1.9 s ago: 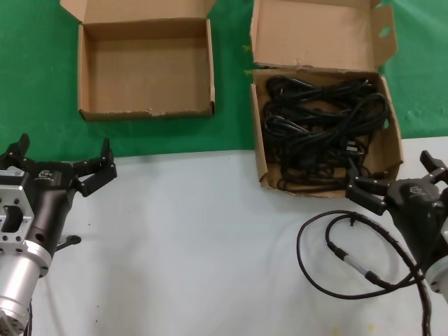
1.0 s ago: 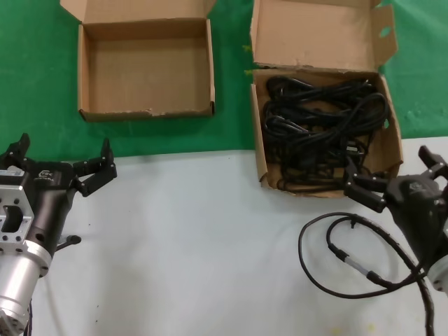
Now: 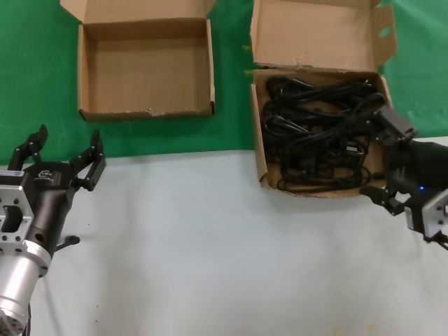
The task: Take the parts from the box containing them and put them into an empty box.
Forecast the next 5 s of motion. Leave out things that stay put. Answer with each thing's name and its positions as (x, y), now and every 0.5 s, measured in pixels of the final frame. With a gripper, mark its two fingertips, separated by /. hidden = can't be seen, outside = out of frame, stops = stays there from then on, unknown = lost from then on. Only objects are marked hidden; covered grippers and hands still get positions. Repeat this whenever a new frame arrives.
bundled black power cord: (335, 132) (335, 132) (335, 132) (333, 132) (328, 127) (288, 49) (176, 25) (159, 60) stops
left gripper: (43, 125)/(97, 129) (60, 123)/(83, 125) (69, 124)/(74, 125) (69, 124)/(74, 125) (69, 124)/(74, 125) (69, 124)/(74, 125) (69, 124)/(74, 125) (69, 124)/(74, 125) (69, 124)/(74, 125) (66, 124)/(76, 125) (52, 126)/(86, 127)
right gripper: (361, 190)/(364, 122) (344, 161)/(333, 102) (331, 148)/(323, 111) (326, 139)/(324, 129) (325, 132)/(323, 123) (282, 58)/(281, 49) (180, 31)/(178, 22) (181, 77)/(147, 37) (242, 31)/(243, 14) (274, 16)/(304, 0) (265, 49)/(310, 0)

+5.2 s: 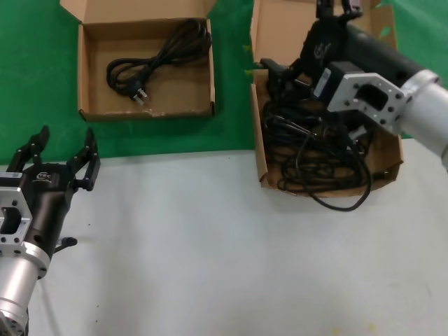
left gripper: (46, 127)/(90, 129) (28, 134)/(99, 137) (21, 139)/(100, 142) (18, 141)/(100, 144) stops
right gripper: (262, 62)/(312, 0) (270, 83)/(328, 8) (298, 109)/(367, 60) (317, 128)/(391, 96) (331, 141)/(404, 118) (344, 153)/(418, 141) stops

